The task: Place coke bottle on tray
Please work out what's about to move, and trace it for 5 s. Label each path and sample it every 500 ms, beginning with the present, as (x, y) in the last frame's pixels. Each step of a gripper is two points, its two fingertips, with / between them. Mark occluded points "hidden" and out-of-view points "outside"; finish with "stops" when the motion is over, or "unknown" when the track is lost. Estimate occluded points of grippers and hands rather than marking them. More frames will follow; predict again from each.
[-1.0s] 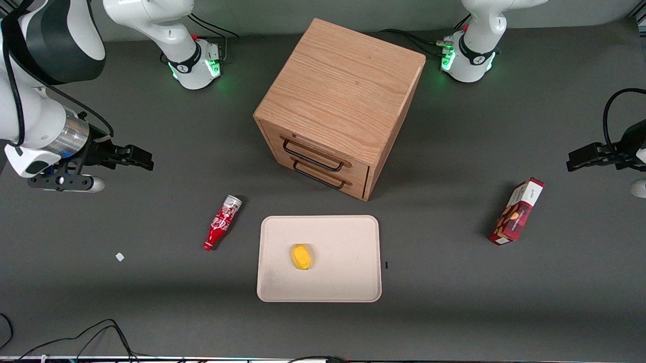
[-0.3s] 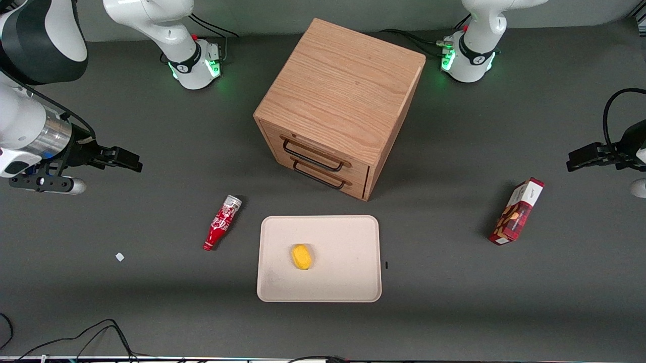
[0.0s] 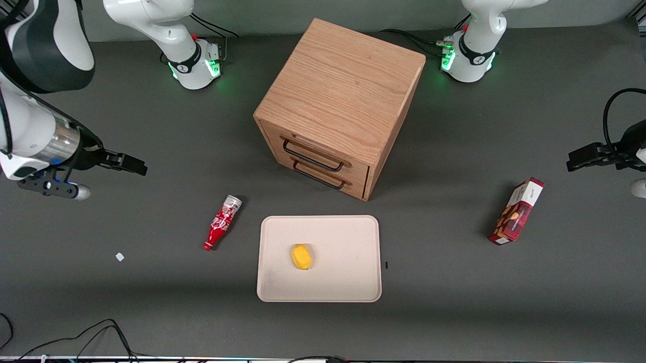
red coke bottle: (223, 221) (223, 221) (223, 221) (223, 221) (223, 221) (223, 221) (223, 221) (222, 222) (202, 215) (175, 207) (173, 211)
gripper: (113, 166)/(145, 172) (161, 179)/(189, 189) (192, 194)/(214, 206) (206, 206)/(227, 219) (215, 210)/(235, 223) (216, 210)/(236, 223) (218, 212)/(235, 222) (221, 214)/(232, 221) (208, 214)/(220, 222) (175, 195)/(190, 205) (159, 194)/(175, 204)

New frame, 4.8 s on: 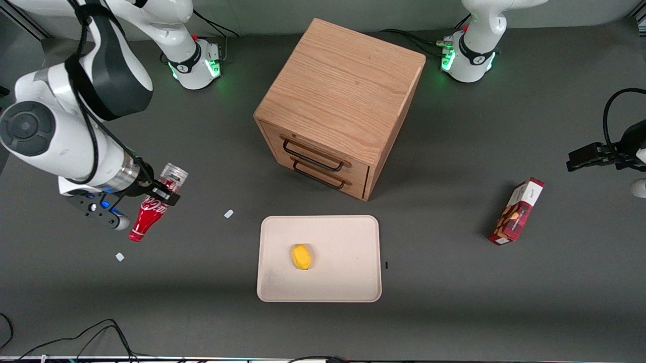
red coke bottle: (157, 201) (198, 226) (236, 250) (262, 262) (270, 265) stops
gripper: (160, 189)/(176, 199) (187, 210)/(203, 219) (238, 238)/(254, 243) (259, 256)/(275, 257) (264, 257)/(279, 257) (256, 259)/(279, 259) (252, 259)/(279, 260) (252, 261)/(279, 261) (240, 253)/(269, 254) (194, 237)/(225, 240) (153, 200)/(186, 203)

